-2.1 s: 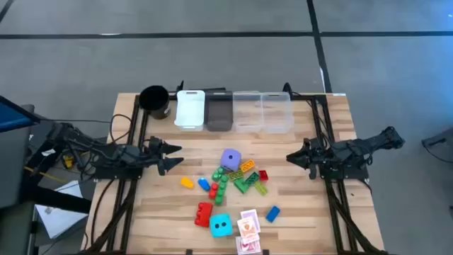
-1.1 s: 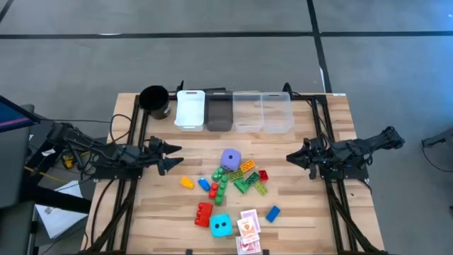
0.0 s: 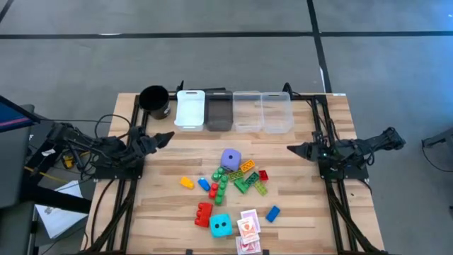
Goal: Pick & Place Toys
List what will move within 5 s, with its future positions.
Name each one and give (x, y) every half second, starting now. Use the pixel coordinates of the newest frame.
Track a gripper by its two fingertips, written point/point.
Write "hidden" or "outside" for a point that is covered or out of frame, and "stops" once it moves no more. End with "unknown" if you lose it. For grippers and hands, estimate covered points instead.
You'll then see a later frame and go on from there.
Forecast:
robot's left gripper: (175, 134)/(167, 135) (184, 141)/(180, 141) (211, 148)/(216, 154) (212, 139)/(220, 152) (210, 139)/(218, 153) (209, 141)/(217, 153) (210, 143)/(219, 155) (216, 154)/(219, 160) (217, 157)/(217, 157) (219, 159)/(219, 159) (221, 164)/(221, 164)
robot's right gripper: (287, 146)/(287, 146) (287, 142)/(287, 142) (287, 143)/(287, 142) (286, 151)/(286, 148) (278, 158)/(279, 147) (269, 164)/(272, 148) (266, 161)/(269, 152) stops

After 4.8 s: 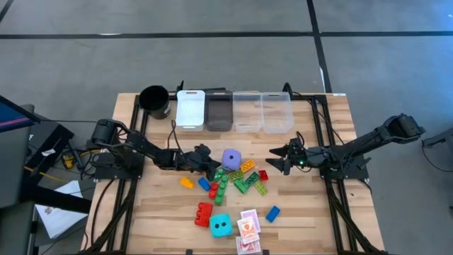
robot's left gripper: (221, 165)/(221, 165) (221, 163)/(221, 163) (221, 164)/(221, 164) (222, 163)/(222, 163) (223, 163)/(223, 163) (223, 162)/(223, 162) (225, 161)/(225, 161) (225, 161)/(225, 161) (225, 165)/(225, 165) (225, 165)/(225, 165) (208, 155)/(208, 155)
robot's right gripper: (266, 159)/(269, 151) (266, 159)/(269, 151) (266, 160)/(269, 150) (266, 168)/(268, 153) (267, 170)/(268, 152) (262, 169)/(264, 152) (241, 177)/(242, 159) (239, 171)/(242, 154) (236, 167)/(240, 150) (231, 168)/(233, 150) (233, 169)/(235, 151)

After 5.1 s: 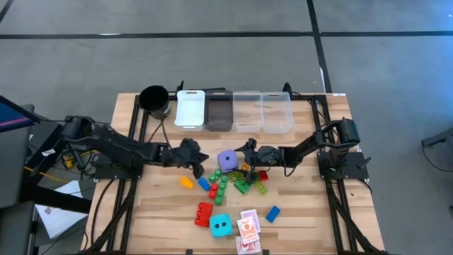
robot's left gripper: (209, 158)/(209, 158) (216, 161)/(216, 161) (219, 151)/(219, 151) (216, 158)/(216, 158) (217, 155)/(217, 155) (217, 155)/(217, 155) (217, 156)/(217, 156) (215, 154)/(215, 154) (215, 155)/(215, 155) (217, 155)/(217, 155) (216, 151)/(216, 151)
robot's right gripper: (233, 169)/(234, 151) (233, 168)/(234, 150) (233, 168)/(234, 150) (233, 168)/(234, 150) (233, 167)/(235, 150) (233, 163)/(235, 145) (233, 170)/(233, 152) (233, 168)/(234, 151) (235, 163)/(237, 146) (226, 168)/(226, 150) (224, 171)/(225, 153)

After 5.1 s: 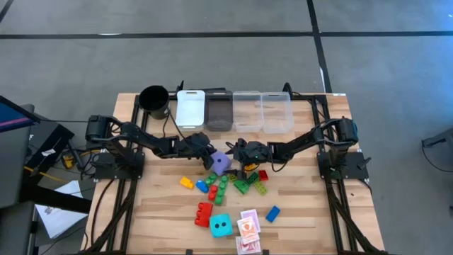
robot's left gripper: (216, 150)/(216, 150) (211, 153)/(211, 153) (208, 163)/(208, 163) (206, 175)/(206, 175) (208, 158)/(208, 158) (206, 160)/(206, 160) (209, 164)/(209, 164) (211, 161)/(211, 161) (208, 161)/(208, 161) (212, 150)/(212, 150) (211, 153)/(211, 153)
robot's right gripper: (224, 171)/(226, 154) (225, 178)/(228, 161) (224, 170)/(232, 155) (223, 168)/(231, 152) (224, 171)/(230, 155) (229, 168)/(235, 152) (229, 166)/(236, 150) (230, 165)/(235, 148) (228, 169)/(231, 151) (229, 177)/(230, 160) (234, 173)/(239, 157)

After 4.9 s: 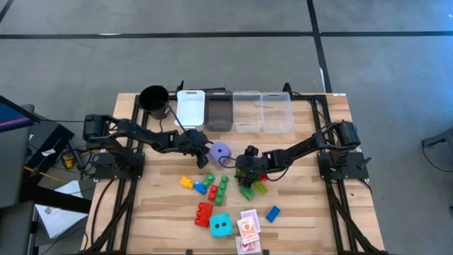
purple die: (219, 153) (223, 157) (222, 158) (222, 158) (223, 160) (224, 160) (223, 158) (219, 157) (219, 157) (218, 159) (212, 127)
robot's left gripper: (211, 152)/(211, 152) (212, 161)/(212, 161) (212, 160)/(212, 160) (212, 164)/(212, 164) (212, 163)/(212, 163) (212, 163)/(212, 163) (214, 163)/(214, 163) (214, 163)/(214, 163) (213, 163)/(213, 163) (193, 158)/(193, 158) (187, 162)/(187, 162)
robot's right gripper: (235, 174)/(240, 158) (231, 166)/(238, 150) (228, 169)/(234, 153) (232, 163)/(240, 149) (232, 171)/(237, 155) (230, 173)/(235, 157) (225, 167)/(231, 152) (222, 165)/(227, 149) (222, 166)/(226, 152) (221, 166)/(225, 153) (212, 137)/(219, 126)

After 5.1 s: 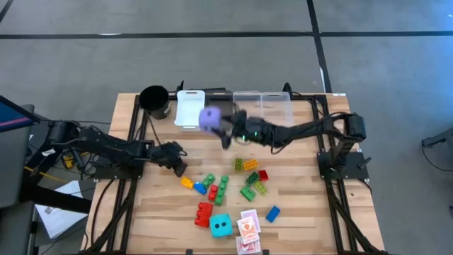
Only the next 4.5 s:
purple die: (210, 119) (222, 92) (226, 96) (223, 100) (220, 102) (216, 118) stops
robot's left gripper: (187, 167)/(187, 167) (196, 157)/(196, 157) (196, 140)/(196, 140) (196, 136)/(196, 136) (196, 136)/(196, 136) (196, 136)/(196, 136) (200, 147)/(200, 147) (196, 186)/(196, 186) (206, 171)/(206, 171) (207, 162)/(207, 162)
robot's right gripper: (212, 124)/(221, 114) (222, 100)/(232, 90) (228, 105)/(234, 93) (224, 105)/(229, 93) (222, 106)/(228, 91) (222, 104)/(228, 90) (217, 141)/(220, 124) (220, 192)/(225, 173) (242, 188)/(254, 175) (256, 174)/(273, 166)

